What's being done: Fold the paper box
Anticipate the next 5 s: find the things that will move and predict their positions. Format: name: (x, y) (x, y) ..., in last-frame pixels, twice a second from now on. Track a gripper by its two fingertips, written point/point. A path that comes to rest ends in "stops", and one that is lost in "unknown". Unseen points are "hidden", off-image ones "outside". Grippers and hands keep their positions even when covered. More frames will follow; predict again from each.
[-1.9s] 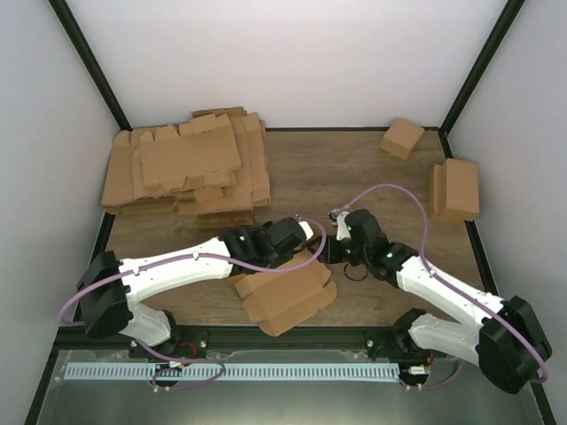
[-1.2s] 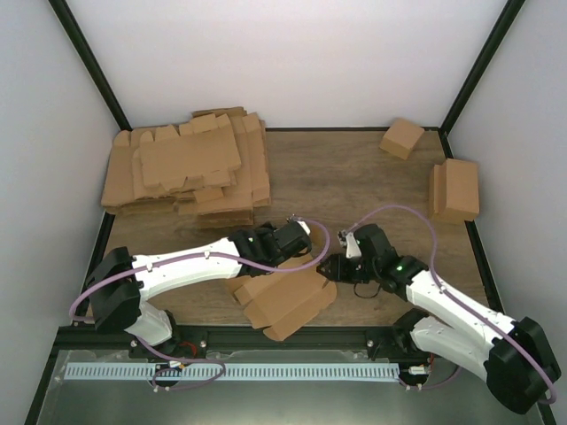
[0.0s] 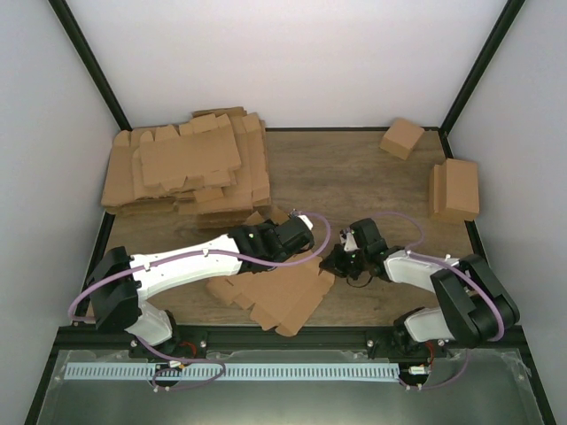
brown cardboard box blank: (269, 272) (269, 272) (267, 272) (263, 272) (269, 270) (279, 266) (286, 262) (289, 262) (293, 263) stops
robot's left gripper: (277, 231)/(278, 233) (228, 200)/(259, 208) (207, 235)/(231, 227) (222, 242)/(238, 236) (250, 236)/(252, 236) (268, 228)/(269, 229) (268, 228)/(268, 228) (271, 230)/(271, 230) (276, 233)/(276, 234) stops
robot's right gripper: (321, 265)/(321, 265) (319, 252)/(319, 252) (305, 268)/(305, 268) (307, 287)/(307, 287) (308, 286)/(308, 286) (310, 276)/(310, 276) (320, 261)/(320, 261) (318, 241)/(318, 241) (320, 246)/(320, 246) (325, 244)/(325, 244) (322, 223)/(334, 220)

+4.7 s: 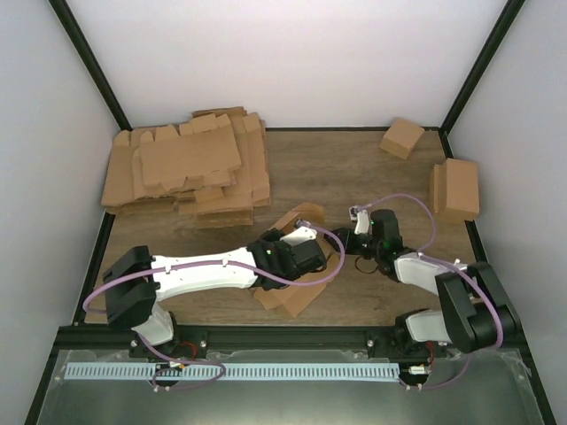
brown cardboard box blank: (295, 261) (295, 261) (293, 262) (293, 269) (294, 274) (296, 276) stops
robot's left gripper: (276, 232)/(277, 232) (279, 232)/(279, 232) (279, 233)/(279, 234) (281, 239)/(281, 239) (287, 250)/(287, 250) (290, 253)/(290, 254) stops
robot's right gripper: (325, 235)/(331, 236) (319, 221)/(332, 217) (315, 219)/(316, 218) (316, 236)/(317, 236) (315, 245)/(317, 244) (312, 256)/(324, 254) (330, 242)/(345, 242) (324, 236)/(331, 237) (308, 248)/(314, 246) (301, 248)/(310, 244) (301, 241)/(308, 238)

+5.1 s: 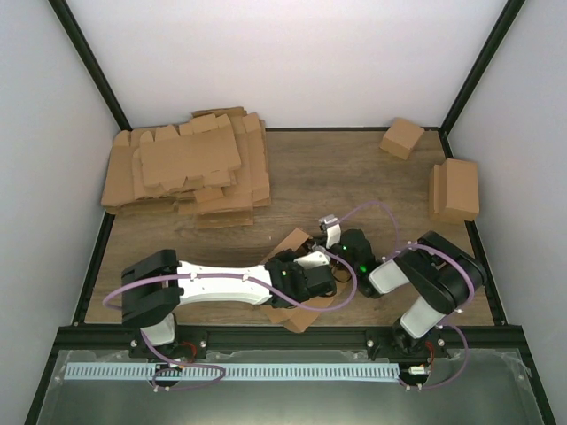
brown cardboard box blank: (294, 280) (289, 278) (286, 279) (285, 280) (287, 275) (288, 281) (287, 277) (286, 273) (288, 260) (293, 249) (298, 242)
robot's left gripper: (291, 253)/(291, 254) (286, 233)/(303, 251) (230, 197)/(259, 200) (252, 224)/(273, 224) (260, 235)/(279, 232) (262, 242)/(279, 237) (266, 244)/(282, 237) (257, 233)/(277, 229) (227, 169)/(255, 170) (226, 203)/(254, 201) (230, 230)/(249, 232)
robot's right gripper: (301, 241)/(304, 239) (304, 239)/(305, 238) (309, 242)/(310, 242) (306, 249)/(306, 249) (300, 255)/(305, 253) (301, 247)/(306, 246) (305, 240)/(306, 239) (307, 240)/(308, 240) (318, 243)/(319, 243) (325, 237)/(326, 238) (331, 238)/(332, 238)

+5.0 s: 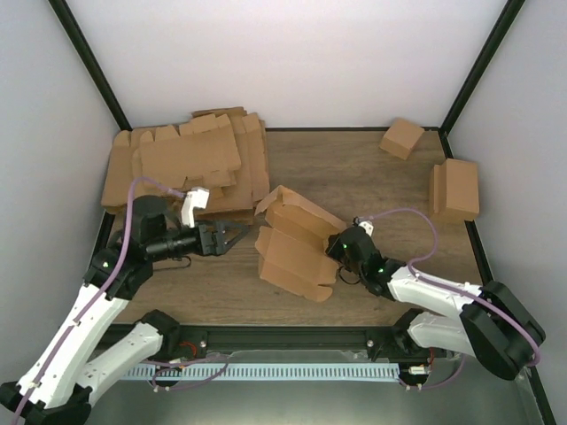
brown cardboard box blank: (298, 243) (298, 240) (299, 242) (297, 245) (287, 236) (281, 241) (281, 247) (271, 237) (261, 234) (264, 233) (267, 233)
robot's left gripper: (229, 228)/(249, 230) (247, 249)/(263, 247) (264, 247)/(274, 246) (262, 231)/(266, 231) (260, 219)/(261, 219) (256, 218)/(256, 218) (260, 225)/(261, 225) (253, 211)/(254, 211) (243, 213)/(244, 213) (251, 214)/(252, 214) (255, 215)/(256, 215)
robot's right gripper: (331, 238)/(331, 238) (330, 237)/(331, 237) (330, 238)/(331, 238) (327, 239)/(328, 239) (313, 241)/(323, 245) (297, 260)/(318, 264) (312, 251)/(334, 255) (299, 240)/(319, 242) (297, 246)/(318, 248) (300, 234)/(321, 236) (293, 224)/(307, 227)

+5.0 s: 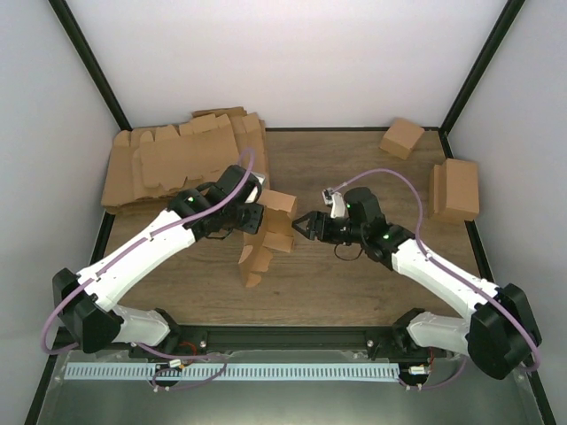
robot's left gripper: (255, 215)/(256, 215) (251, 222)/(254, 223) (240, 214)/(263, 221) (203, 197)/(224, 190) (225, 210)/(238, 200) (235, 212)/(244, 204) (253, 213)/(261, 207) stops
robot's right gripper: (293, 224)/(307, 227) (294, 217)/(304, 221) (292, 218)/(303, 222) (291, 215)/(301, 219) (288, 215)/(298, 219) (286, 216)/(297, 219) (286, 217)/(296, 220) (287, 216)/(298, 219) (292, 212)/(304, 214) (294, 190)/(310, 182) (269, 195)/(283, 178)

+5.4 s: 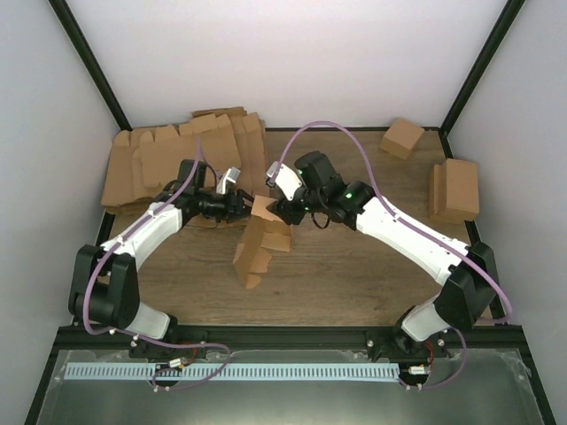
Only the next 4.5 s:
brown cardboard box blank: (263, 236) (267, 236) (265, 237) (265, 236) (266, 235) (266, 233) (265, 232) (255, 231) (258, 235) (272, 256)
robot's left gripper: (254, 211)/(262, 206) (250, 208)/(258, 203) (242, 204)/(250, 200) (247, 208)/(254, 203) (253, 209)/(259, 204) (255, 205)/(261, 200) (255, 206)/(262, 201) (250, 193)/(260, 188) (224, 155)/(239, 154) (230, 187)/(245, 185)
robot's right gripper: (268, 209)/(279, 192) (273, 211)/(282, 195) (271, 225)/(277, 210) (272, 219)/(277, 205) (273, 221)/(276, 206) (269, 214)/(272, 200) (268, 215)/(270, 205) (270, 202)/(270, 202) (288, 201)/(289, 200) (308, 258)/(308, 258)

